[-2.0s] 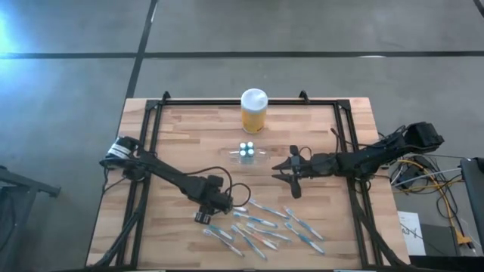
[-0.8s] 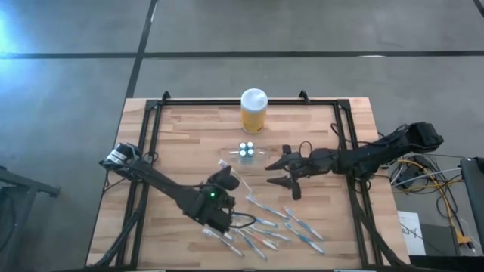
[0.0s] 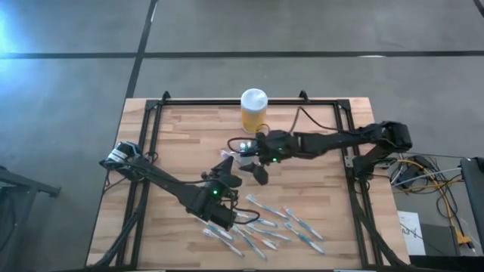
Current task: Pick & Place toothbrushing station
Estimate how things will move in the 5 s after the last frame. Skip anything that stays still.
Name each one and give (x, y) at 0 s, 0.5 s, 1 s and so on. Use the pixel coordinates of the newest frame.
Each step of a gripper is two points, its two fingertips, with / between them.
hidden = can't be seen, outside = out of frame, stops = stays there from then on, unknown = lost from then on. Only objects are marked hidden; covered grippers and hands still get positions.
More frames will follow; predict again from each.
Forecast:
purple and white toothbrush: (239, 165) (239, 165) (240, 165) (245, 164) (250, 162) (250, 171) (247, 174) (246, 174) (244, 174) (228, 149) (226, 142)
robot's left gripper: (232, 156)/(232, 156) (231, 157)/(231, 157) (232, 158)/(232, 158) (231, 172)/(229, 173) (224, 185)/(225, 190) (237, 174)/(237, 181) (244, 161)/(245, 175) (248, 160)/(250, 172) (248, 168)/(248, 169) (228, 141)/(228, 142) (229, 134)/(229, 135)
robot's right gripper: (239, 168)/(240, 157) (236, 168)/(236, 159) (238, 166)/(238, 165) (242, 164)/(242, 163) (251, 161)/(251, 161) (248, 170)/(248, 169) (244, 172)/(244, 172) (243, 173)/(243, 172) (244, 175)/(243, 170) (252, 186)/(250, 177) (265, 199)/(263, 190)

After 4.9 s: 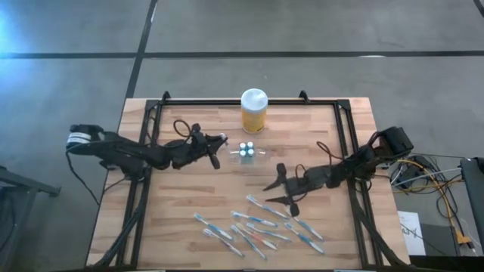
purple and white toothbrush: (225, 141) (230, 143) (234, 145) (239, 143) stops
blue and white toothbrush: (267, 208) (267, 208) (267, 208) (267, 208) (267, 208) (267, 208) (267, 208) (267, 208) (268, 208) (266, 202) (264, 195)
light blue and white toothbrush: (304, 224) (304, 224) (304, 224) (304, 224) (304, 224) (304, 224) (304, 224) (304, 224) (304, 224) (309, 215) (315, 207)
robot's left gripper: (227, 135)/(227, 136) (234, 135)/(236, 137) (233, 136)/(237, 142) (221, 135)/(225, 146) (209, 173)/(209, 174) stops
robot's right gripper: (265, 200)/(263, 191) (266, 199)/(264, 190) (266, 199)/(264, 190) (267, 199)/(265, 190) (268, 199)/(265, 191) (266, 204)/(266, 196) (261, 202)/(262, 194) (262, 207)/(263, 199) (263, 209)/(264, 201) (265, 210)/(266, 203) (262, 200)/(262, 199)

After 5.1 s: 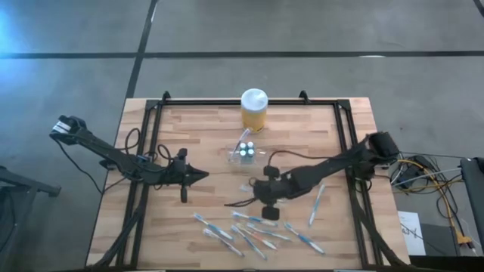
blue and white toothbrush: (263, 194) (250, 187) (236, 184) (234, 183) (233, 181) (231, 180) (230, 176) (229, 173) (228, 154) (234, 139) (238, 141)
robot's left gripper: (208, 173)/(208, 174) (219, 178)/(219, 180) (235, 173)/(237, 184) (235, 175)/(237, 187) (235, 180)/(235, 191) (236, 173)/(238, 184) (237, 179)/(238, 181) (236, 178)/(236, 179) (230, 147)/(230, 148) (238, 139)/(239, 140) (239, 141)/(239, 142)
robot's right gripper: (258, 197)/(258, 196) (245, 192)/(244, 191) (234, 185)/(234, 184) (233, 182)/(233, 181) (233, 181)/(233, 180) (231, 182)/(231, 181) (231, 182)/(231, 181) (237, 184)/(237, 177) (265, 200)/(264, 194) (272, 195)/(271, 191) (272, 195)/(271, 191)

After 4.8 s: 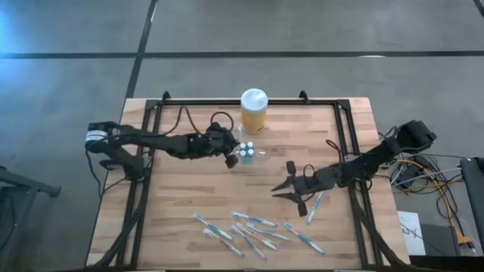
robot's left gripper: (240, 141)/(240, 141) (237, 140)/(237, 141) (237, 141)/(238, 142) (236, 141)/(239, 143) (234, 140)/(240, 147) (231, 140)/(237, 148) (230, 169)/(231, 182) (216, 205)/(216, 209) stops
robot's right gripper: (272, 195)/(271, 191) (272, 195)/(271, 191) (272, 195)/(271, 191) (272, 195)/(271, 191) (272, 196)/(271, 191) (272, 195)/(272, 192) (270, 195)/(269, 192) (272, 197)/(272, 194) (289, 211)/(289, 210) (304, 218)/(306, 215) (309, 213)/(318, 207)

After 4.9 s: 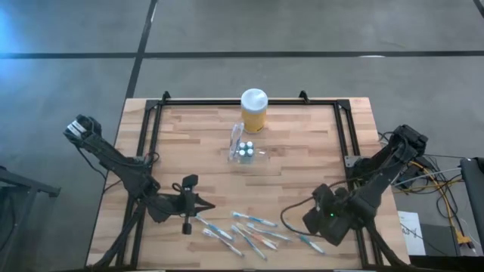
light blue and white toothbrush: (317, 204) (317, 204) (317, 204) (317, 204) (317, 204) (317, 204) hidden hidden hidden (306, 199) (287, 192)
robot's left gripper: (215, 207)/(215, 208) (214, 206)/(214, 207) (215, 205)/(215, 206) (210, 202)/(210, 203) (207, 199)/(207, 199) stops
robot's right gripper: (310, 213)/(318, 207) (310, 216)/(320, 210) (305, 230)/(314, 222) (310, 223)/(318, 214) (310, 218)/(320, 213) (297, 208)/(308, 205) (311, 211)/(324, 207) (311, 205)/(323, 202) (311, 205)/(318, 202) (312, 204)/(312, 204) (286, 196)/(286, 196)

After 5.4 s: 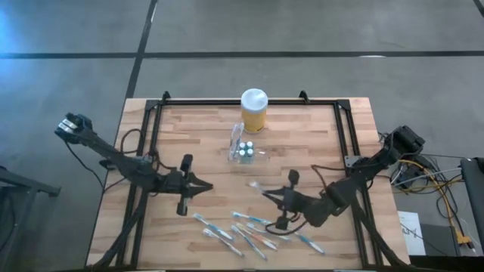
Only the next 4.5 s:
light blue and white toothbrush: (262, 191) (252, 184) (249, 185) (248, 180) (248, 178) (250, 170) (253, 151) (266, 143) stops
robot's left gripper: (212, 185)/(212, 187) (229, 188)/(227, 201) (241, 172)/(241, 186) (248, 173)/(248, 186) (251, 177)/(251, 178) (251, 170)/(251, 171) (253, 146)/(253, 147) (269, 141)/(269, 141) stops
robot's right gripper: (263, 191)/(263, 191) (252, 185)/(253, 184) (250, 184)/(251, 183) (249, 181)/(249, 180) (249, 180)/(249, 180) (253, 178)/(256, 169) (268, 186)/(270, 178) (273, 184)/(273, 184) stops

